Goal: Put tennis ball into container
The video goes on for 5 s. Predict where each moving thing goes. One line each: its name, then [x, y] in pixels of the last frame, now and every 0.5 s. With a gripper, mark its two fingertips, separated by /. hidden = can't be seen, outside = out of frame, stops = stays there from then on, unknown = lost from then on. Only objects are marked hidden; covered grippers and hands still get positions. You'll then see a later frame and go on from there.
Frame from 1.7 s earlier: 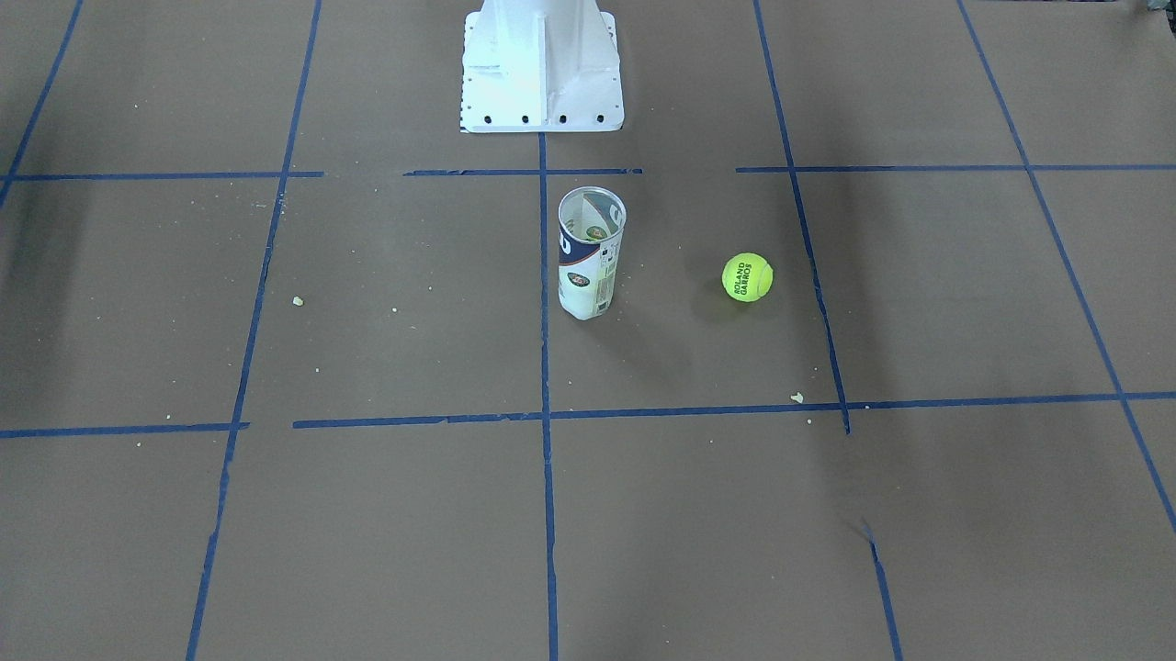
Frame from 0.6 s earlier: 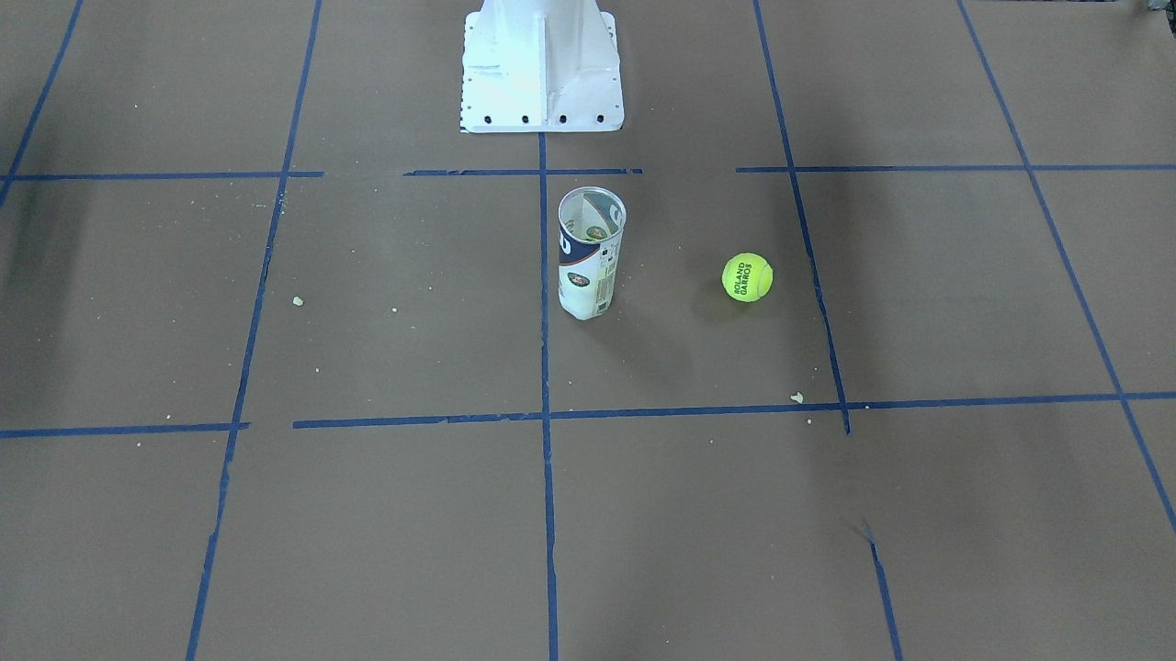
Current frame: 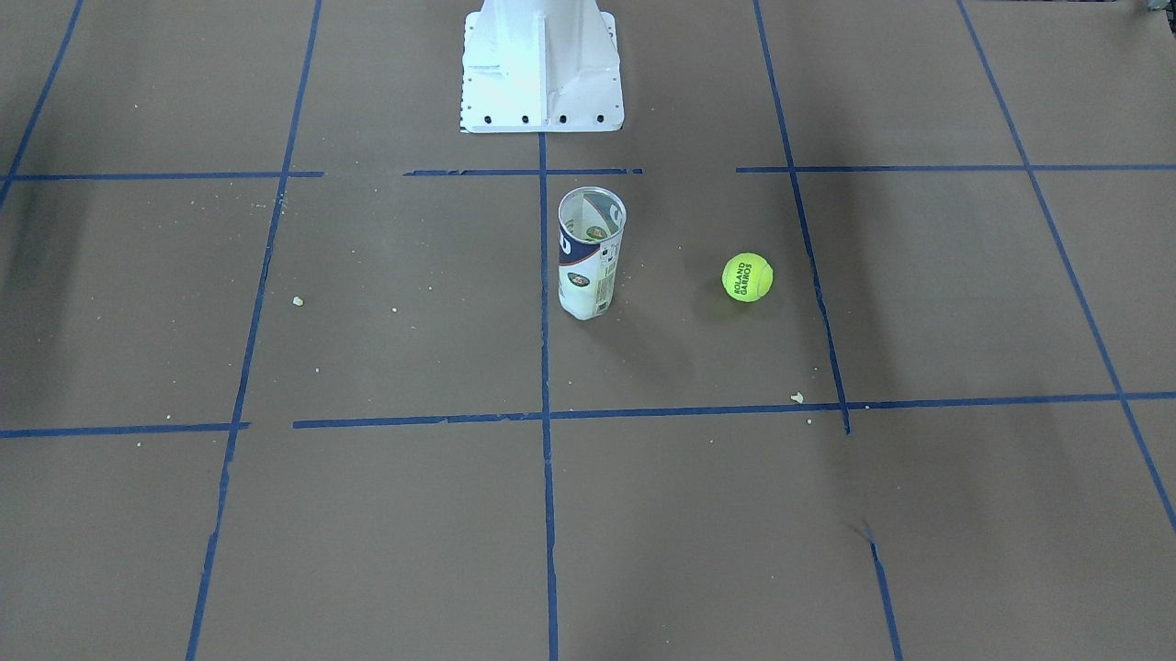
yellow tennis ball: [746, 277] [746, 277] [746, 277] [746, 277] [746, 277] [746, 277] [746, 277] [746, 277] [738, 264] [701, 241] [657, 216]
robot's left gripper: outside [1114, 267]/[1053, 255] [899, 291]/[841, 295] [797, 273]/[739, 289] [776, 267]/[719, 285] [777, 265]/[722, 280] [774, 269]/[720, 284] [775, 277]/[723, 291] [758, 275]/[719, 285] [728, 214]/[688, 228] [647, 176]/[607, 191]

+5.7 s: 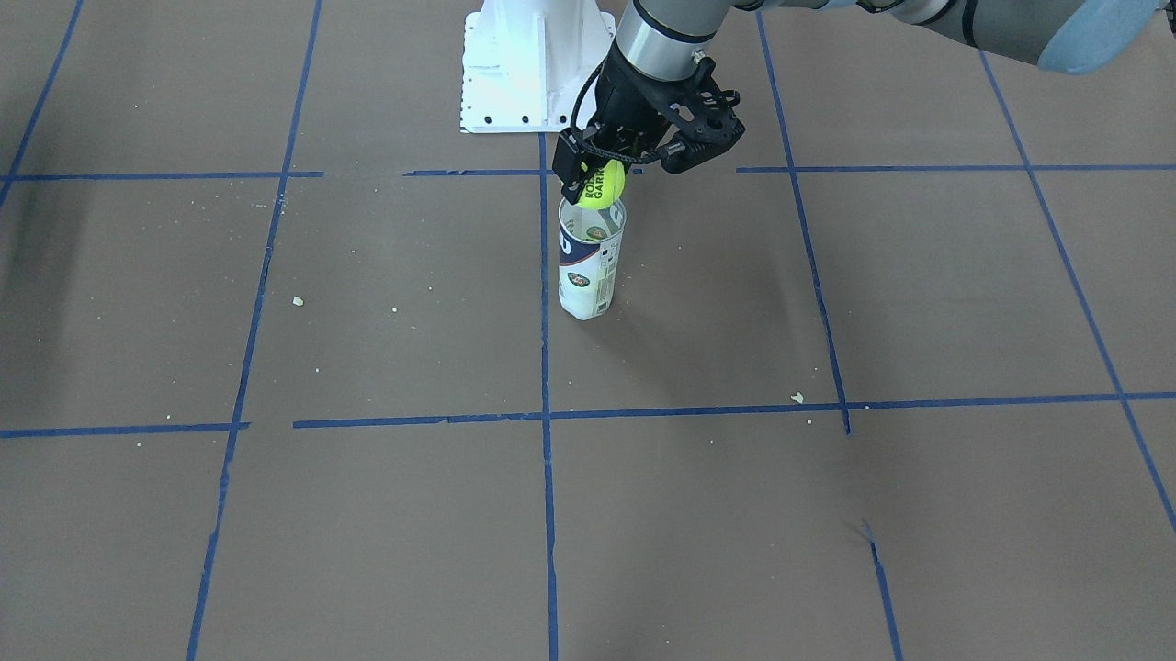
yellow tennis ball: [599, 184] [604, 195] [600, 206] [595, 216] [590, 226] stops
robot's left gripper: [610, 185]/[570, 202] [615, 198]/[575, 216] [616, 207]/[574, 224] [625, 195]/[565, 219] [702, 215]/[638, 232] [1023, 250]/[946, 248] outside outside outside stops

